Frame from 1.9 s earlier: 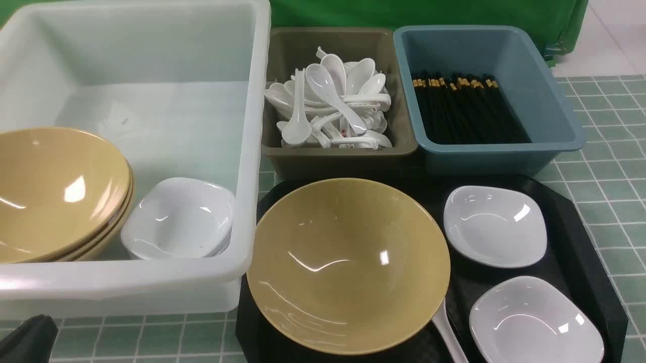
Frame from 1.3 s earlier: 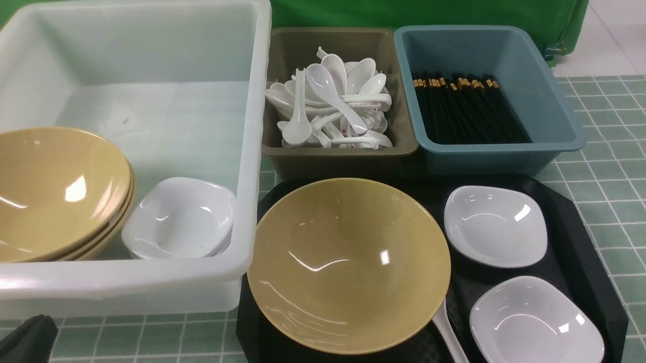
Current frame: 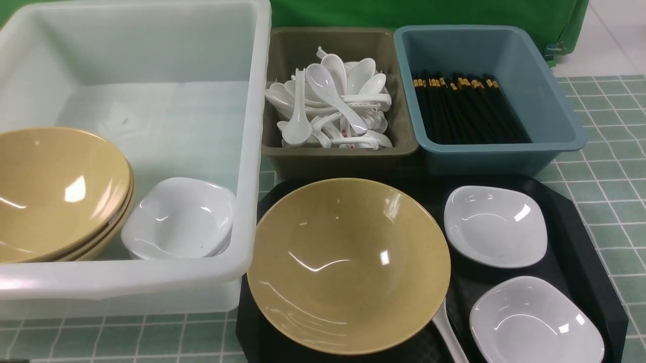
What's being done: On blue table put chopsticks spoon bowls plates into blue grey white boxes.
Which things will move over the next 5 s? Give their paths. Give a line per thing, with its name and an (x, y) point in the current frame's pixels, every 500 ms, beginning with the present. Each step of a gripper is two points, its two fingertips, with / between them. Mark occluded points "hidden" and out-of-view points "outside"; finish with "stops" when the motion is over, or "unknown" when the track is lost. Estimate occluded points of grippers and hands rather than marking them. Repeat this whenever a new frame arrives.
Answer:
large tan bowl: (348, 266) (348, 266) (348, 266) (348, 266) (348, 266) (385, 272) (385, 272) (386, 269) (407, 264) (403, 236) (303, 138)
white soup spoon: (440, 319) (440, 319) (440, 319) (440, 319) (440, 319) (418, 319) (418, 319) (418, 319) (418, 314) (422, 316) (423, 317)
robot's left gripper: outside outside outside (357, 196)/(357, 196) (406, 273)/(406, 273) (478, 272)/(479, 273) (333, 167)/(362, 191) (327, 203)/(356, 226) (333, 213)/(346, 223) (345, 156)/(346, 156) (237, 78)/(237, 78)
robot's right gripper: outside outside outside (559, 219)/(562, 216) (546, 211)/(548, 209) (544, 207)/(547, 205) (541, 210)/(544, 208) stops

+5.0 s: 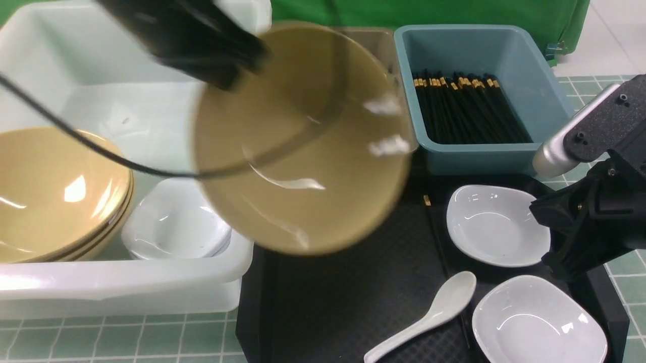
large tan bowl: (303, 138) (32, 89) (40, 179) (37, 184) (34, 188) stops
white soup spoon: (423, 317) (421, 315) (423, 317) (423, 317) (424, 318) (424, 318) (412, 305) (361, 133) (314, 72) (301, 80) (300, 84)
robot's left gripper: (237, 78)/(237, 78) outside outside outside outside outside outside outside outside outside outside
robot's right gripper: (539, 213)/(542, 211) (539, 213)/(541, 211) (531, 210)/(533, 208) (516, 223)/(519, 221) (494, 264)/(497, 262) (454, 286)/(482, 278) (443, 277)/(451, 275) (400, 98)/(407, 96) (333, 37)/(340, 35) (376, 1)/outside (534, 147)/(565, 131)

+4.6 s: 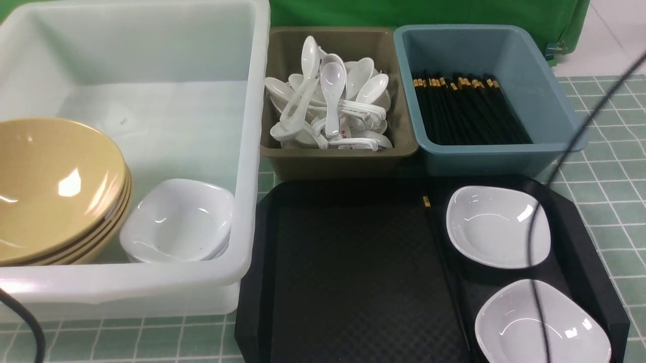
white soup spoon: (300, 83) (301, 84) (301, 85) (302, 86) (302, 86) (301, 90) hidden hidden hidden (298, 101) (298, 101)
small white dish: (542, 327) (538, 325) (534, 324) (490, 288) (399, 202) (245, 174) (170, 195) (174, 210) (175, 217) (177, 223) (177, 223)
black chopstick with gold band: (452, 292) (452, 292) (452, 292) (435, 291) (398, 288) (381, 283) stops
robot's right gripper: outside (541, 215)/(569, 199) (536, 305)/(563, 290) (560, 301)/(570, 296) (538, 206)/(543, 203) (226, 117)/(229, 111) (202, 176)/(203, 171) (197, 148)/(209, 113) (385, 51)/(391, 44) (551, 226)/(574, 226) (507, 235)/(527, 240)

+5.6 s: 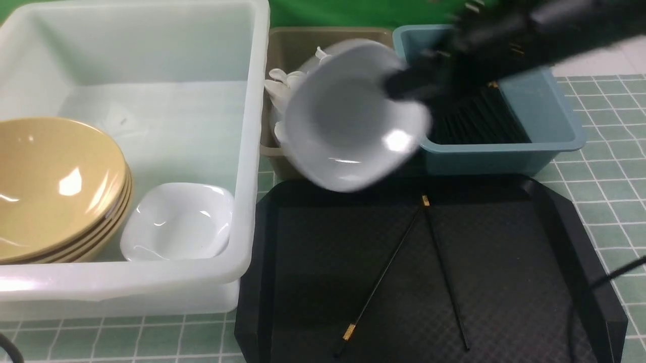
small white dish: (353, 115) (172, 180) (172, 204) (176, 222) stops
black chopstick with gold band: (445, 268) (445, 268) (445, 268) (445, 268) (445, 268) (447, 271) (464, 279) (480, 278) (483, 278) (480, 275) (464, 210)
black chopstick with gold band: (380, 281) (380, 281) (380, 281) (380, 281) (380, 281) (366, 284) (318, 292) stops
robot's right gripper: (389, 88)/(391, 84) (185, 141)/(185, 136) (196, 188)/(199, 160) (283, 32)/outside (457, 241)/(477, 233) (435, 273)/(451, 265) (474, 283)/(476, 281) (462, 126)/(465, 124) (441, 256)/(457, 240) (446, 257)/(450, 253) (434, 187)/(439, 183)

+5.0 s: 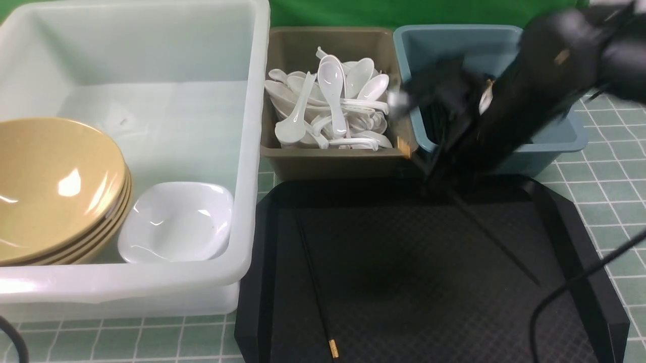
black chopstick with gold band: (464, 210) (467, 35) (454, 98) (451, 109) stops
black chopstick with gold band: (318, 292) (318, 292) (318, 292) (318, 292) (318, 292) (318, 292) (318, 292) (323, 291) (347, 283) (354, 281) (357, 283)
robot's right gripper: (434, 187)/(439, 183) outside (447, 81)/(467, 76) (353, 217)/(373, 207) (307, 294)/(325, 277) (321, 280)/(336, 264) (342, 310)/(361, 291) (305, 318)/(329, 295) (346, 293)/(348, 290) (386, 288)/(389, 283) (382, 319)/(395, 301)

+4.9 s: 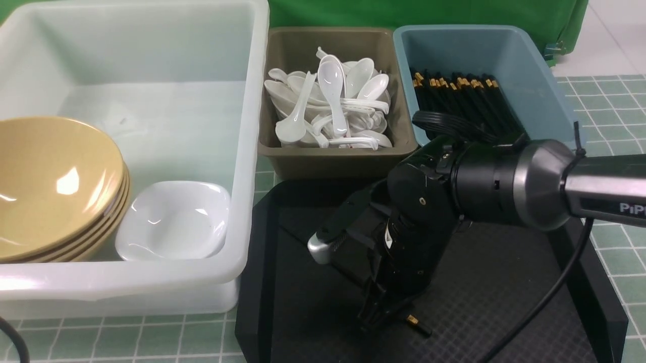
black chopstick with gold band: (355, 281) (363, 289) (460, 156) (487, 68) (494, 108) (499, 113) stops
robot's left gripper: outside outside outside outside outside (10, 285)/(10, 285) (31, 288)/(31, 288) (57, 291)/(58, 291) (70, 293)/(71, 293) (88, 299)/(88, 299) (129, 339)/(129, 339)
robot's right gripper: (382, 318)/(397, 298) (397, 312)/(400, 307) (468, 120)/(474, 114) (479, 94)/(489, 93) (539, 47)/(558, 42) (615, 147)/(619, 145) (611, 230)/(614, 228) outside outside outside outside

